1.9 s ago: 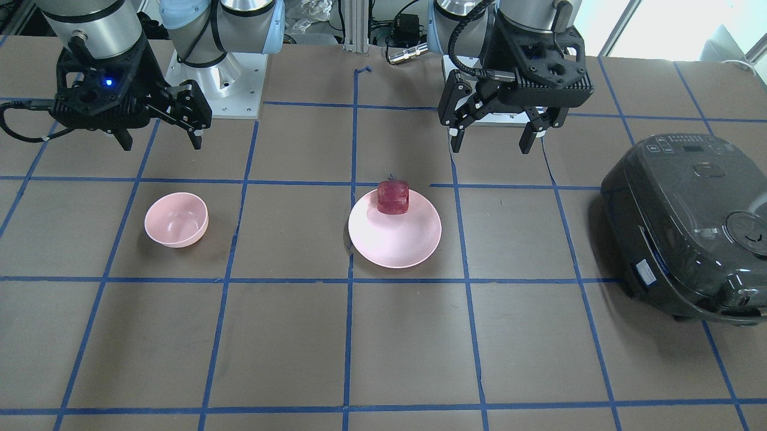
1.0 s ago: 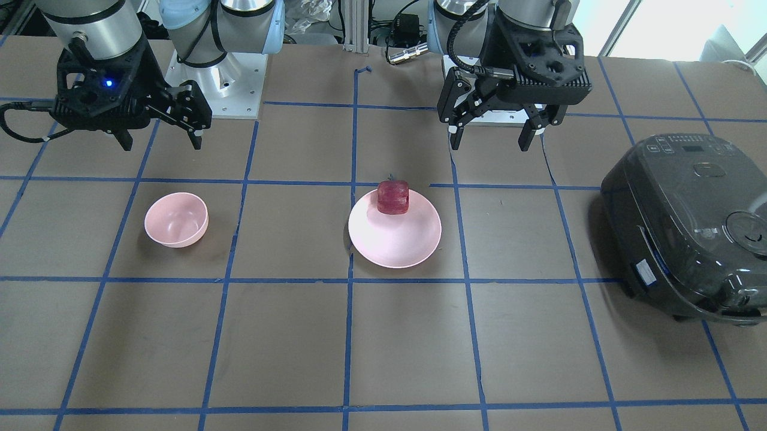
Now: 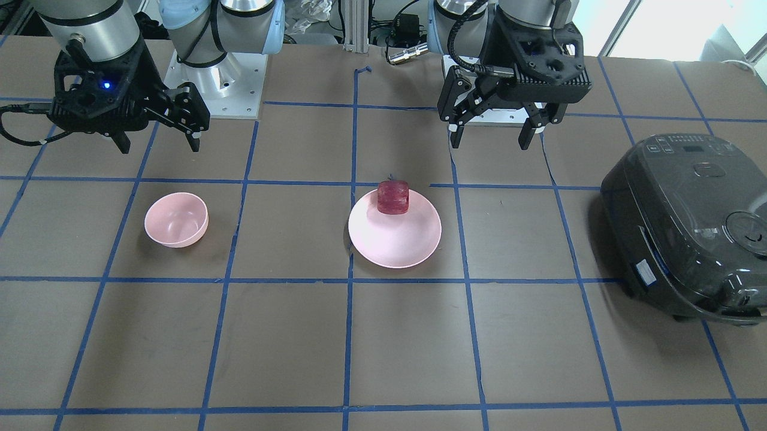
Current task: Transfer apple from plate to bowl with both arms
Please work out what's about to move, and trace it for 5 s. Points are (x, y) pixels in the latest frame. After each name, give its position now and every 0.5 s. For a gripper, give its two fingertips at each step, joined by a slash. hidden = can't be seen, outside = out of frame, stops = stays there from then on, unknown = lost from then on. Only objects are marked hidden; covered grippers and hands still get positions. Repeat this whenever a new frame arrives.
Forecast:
red apple: (393, 198) (393, 198) (393, 198) (393, 198) (393, 198) (393, 198) (391, 202) (388, 208) (384, 214) (378, 221) (371, 222)
small pink bowl: (176, 220) (176, 220) (176, 220) (176, 220) (176, 220) (176, 220) (176, 220) (176, 220) (176, 221) (174, 231) (220, 235)
robot's left gripper: (521, 146)/(459, 145) (522, 148)/(460, 148) (509, 168)/(450, 168) (452, 180)/(401, 184) (425, 190)/(380, 195) (417, 195)/(376, 198) (411, 197)/(372, 200) (403, 199)/(373, 201) (401, 211)/(368, 212) (397, 219)/(361, 221) (395, 221)/(357, 223)
robot's right gripper: (195, 148)/(131, 150) (195, 148)/(131, 149) (195, 148)/(131, 149) (194, 149)/(131, 150) (165, 161)/(102, 164) (126, 192)/(69, 198) (140, 207)/(92, 214) (163, 221)/(120, 227) (165, 226)/(142, 229) (151, 231)/(149, 231) (195, 236)/(193, 236)

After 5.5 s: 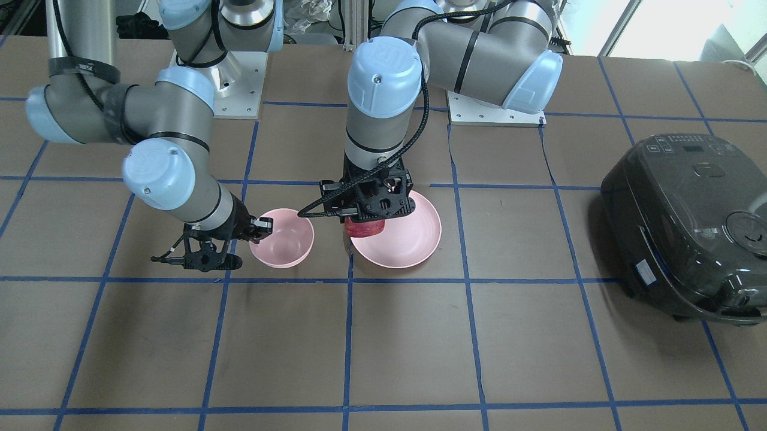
red apple: (364, 219) (355, 217) (352, 217) (341, 220) (310, 231) (306, 235) (305, 238) stops
small pink bowl: (282, 238) (302, 237) stops
robot's left gripper: (382, 215)/(346, 221) (372, 210)/(336, 218) (372, 210)/(336, 218) (357, 212)/(322, 220) (324, 224)/(291, 232) (319, 234)/(288, 242) (324, 232)/(282, 242) (339, 219)/(292, 224) (389, 165)/(335, 161) (457, 139)/(400, 133) (513, 144)/(454, 137)
robot's right gripper: (257, 238)/(255, 238) (282, 232)/(280, 232) (289, 233)/(261, 233) (234, 244)/(190, 237) (197, 230)/(151, 220) (192, 225)/(145, 217) (189, 220)/(139, 216) (182, 209)/(130, 206) (175, 179)/(118, 175) (200, 165)/(143, 161) (212, 157)/(155, 154)

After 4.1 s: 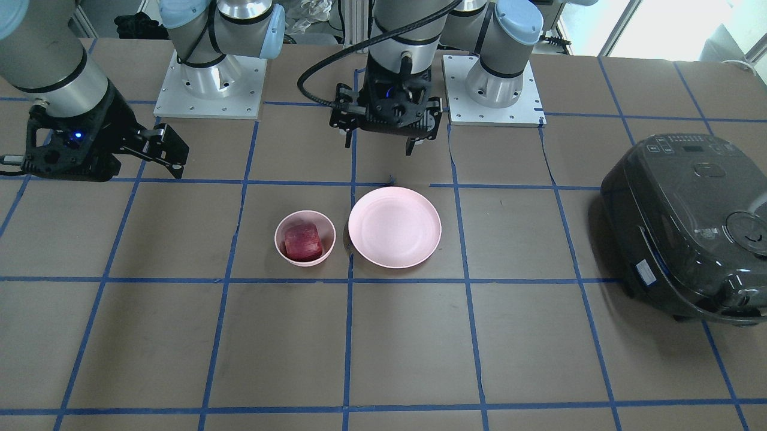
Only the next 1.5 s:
robot's left gripper: (403, 154)/(348, 148) (470, 139)/(412, 132) (520, 143)/(460, 137) (526, 140)/(466, 134)
robot's right gripper: (179, 174)/(122, 170) (202, 165)/(145, 161) (215, 153)/(158, 151) (218, 146)/(160, 144)

